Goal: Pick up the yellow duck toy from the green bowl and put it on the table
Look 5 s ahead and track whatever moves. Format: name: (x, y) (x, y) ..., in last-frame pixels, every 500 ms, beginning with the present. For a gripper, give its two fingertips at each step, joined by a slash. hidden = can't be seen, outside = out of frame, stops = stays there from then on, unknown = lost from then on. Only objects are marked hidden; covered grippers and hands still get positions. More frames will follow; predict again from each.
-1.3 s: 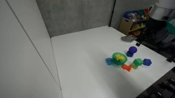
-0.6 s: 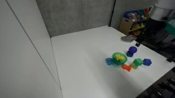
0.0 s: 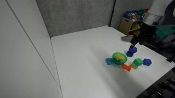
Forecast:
yellow duck toy: (120, 58) (120, 58) (120, 58) (120, 58) (120, 58) (120, 58) (119, 57) (118, 54) (116, 62) (115, 67) (115, 72)
gripper: (141, 45)/(132, 48) (132, 46)/(126, 50) (126, 47)/(121, 51) (122, 51)/(117, 55) (120, 54)/(116, 58) (120, 56)/(116, 60) (118, 55)/(116, 58) (116, 52)/(114, 55) (114, 60)/(111, 63) (114, 67)/(110, 69) (115, 67)/(109, 71)

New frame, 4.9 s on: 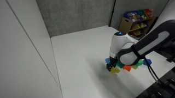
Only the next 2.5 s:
yellow duck toy: (115, 71) (116, 78) (117, 79) stops
gripper: (114, 67)/(110, 71) (116, 64)/(109, 68) (119, 58)/(112, 61) (129, 48)/(122, 51) (146, 37)/(138, 40) (160, 27)/(150, 30)

